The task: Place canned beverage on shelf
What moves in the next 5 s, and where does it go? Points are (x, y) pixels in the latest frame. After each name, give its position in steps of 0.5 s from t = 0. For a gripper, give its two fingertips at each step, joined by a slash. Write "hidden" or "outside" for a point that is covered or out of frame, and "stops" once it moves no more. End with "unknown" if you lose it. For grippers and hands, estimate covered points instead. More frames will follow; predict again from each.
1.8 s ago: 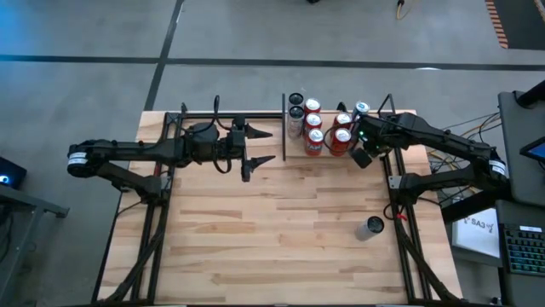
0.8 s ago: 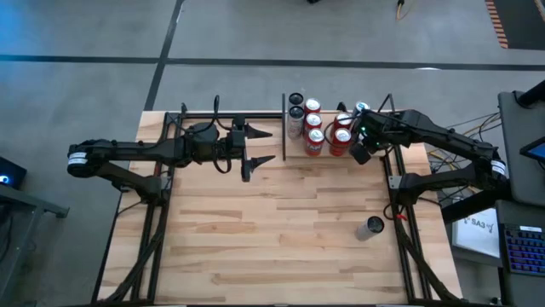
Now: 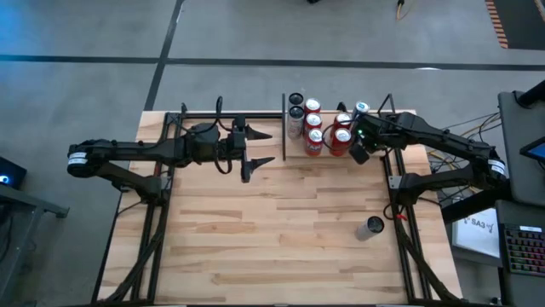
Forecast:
robot's right gripper: (367, 142)/(369, 140) (366, 138)/(368, 137) (360, 131)/(362, 130) (360, 131)/(362, 130) (359, 130)/(360, 129) (358, 132)/(360, 131) (358, 133)/(359, 132) (357, 135)/(358, 134) (357, 136)/(359, 135) (360, 132)/(362, 131) (365, 134)/(367, 133)

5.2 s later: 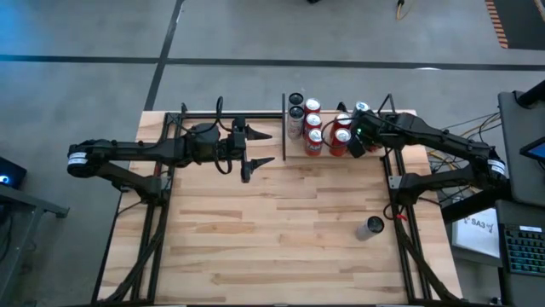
robot's right gripper: (365, 134)/(367, 133) (365, 135)/(366, 134) (366, 135)/(368, 134) (367, 133)/(368, 132) (364, 128)/(366, 127) (351, 127)/(353, 126) (351, 131)/(352, 130) (352, 132)/(354, 131) (351, 127)/(353, 126) (366, 114)/(368, 113) (375, 105)/(377, 104)

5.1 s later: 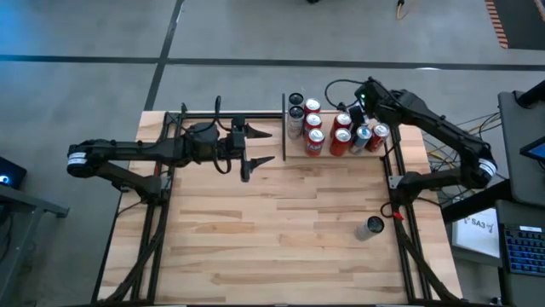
robot's right gripper: (374, 105)/(376, 104) (371, 102)/(373, 101) (371, 100)/(373, 100) (367, 102)/(369, 102) (370, 100)/(372, 100) (373, 111)/(375, 111) (370, 114)/(372, 114) (368, 115)/(370, 115) stops

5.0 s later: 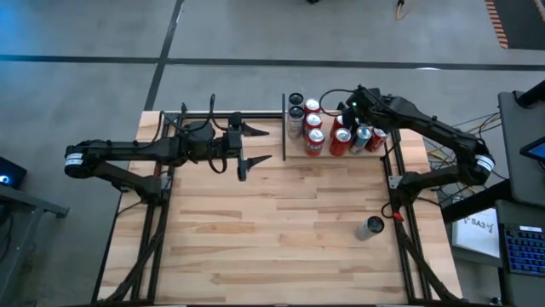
robot's left gripper: (269, 134)/(272, 155) (270, 136)/(272, 156) (271, 147)/(272, 168) (271, 151)/(272, 172) (271, 151)/(272, 172) (271, 151)/(272, 172) (271, 151)/(272, 171) (273, 157)/(273, 177) (283, 166)/(282, 187) stops
robot's right gripper: (365, 112)/(367, 112) (356, 113)/(358, 113) (332, 139)/(334, 138) (319, 146)/(320, 145) (313, 163)/(314, 162) (317, 200)/(318, 198) (355, 217)/(355, 215) (376, 234)/(375, 232) (381, 234)/(379, 232) (382, 226)/(381, 224) (370, 225)/(369, 222)

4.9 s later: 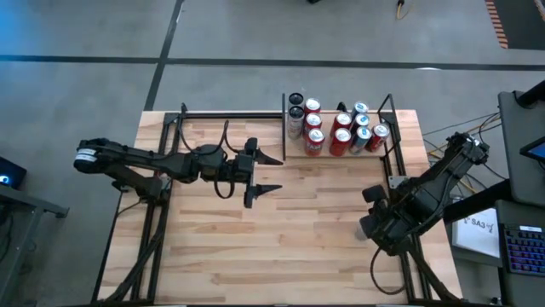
silver can with black lid: (370, 229) (370, 229) (370, 229) (370, 229) (370, 229) (370, 229) (370, 229) (360, 220) (342, 205) (319, 194) (295, 183)
robot's left gripper: (283, 164)/(283, 185) (283, 164)/(283, 185) (283, 164)/(283, 185) (283, 165)/(282, 185) (283, 165)/(282, 185) (283, 165)/(282, 185) (283, 165)/(282, 185) (283, 164)/(282, 185) (280, 166)/(279, 187) (276, 172)/(274, 192) (267, 177)/(265, 196)
robot's right gripper: (371, 225)/(370, 223) (368, 227)/(367, 213) (373, 236)/(372, 216) (374, 235)/(373, 215) (376, 236)/(375, 216) (376, 235)/(376, 216) (374, 237)/(374, 221) (364, 230)/(367, 216) (346, 210)/(351, 197) (319, 188)/(324, 176) (299, 183)/(304, 170)

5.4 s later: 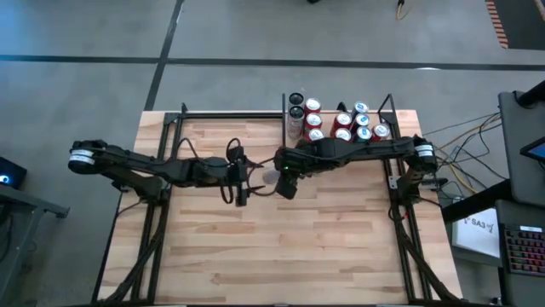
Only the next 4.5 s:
silver can with black lid: (277, 174) (266, 172) (261, 169) (259, 170) (258, 171) (261, 190) (257, 199) stops
robot's left gripper: (263, 168)/(265, 186) (262, 166)/(265, 185) (261, 162)/(265, 182) (261, 163)/(264, 176) (262, 163)/(265, 177) (265, 183)/(263, 197) (263, 193)/(257, 207) (263, 192)/(257, 207) (266, 191)/(260, 205) (266, 189)/(261, 204)
robot's right gripper: (282, 177)/(288, 165) (272, 175)/(278, 162) (266, 174)/(272, 161) (265, 173)/(271, 160) (265, 173)/(272, 155) (279, 178)/(278, 159) (281, 197)/(278, 178) (275, 205)/(270, 185) (262, 208)/(257, 186) (258, 205)/(254, 187)

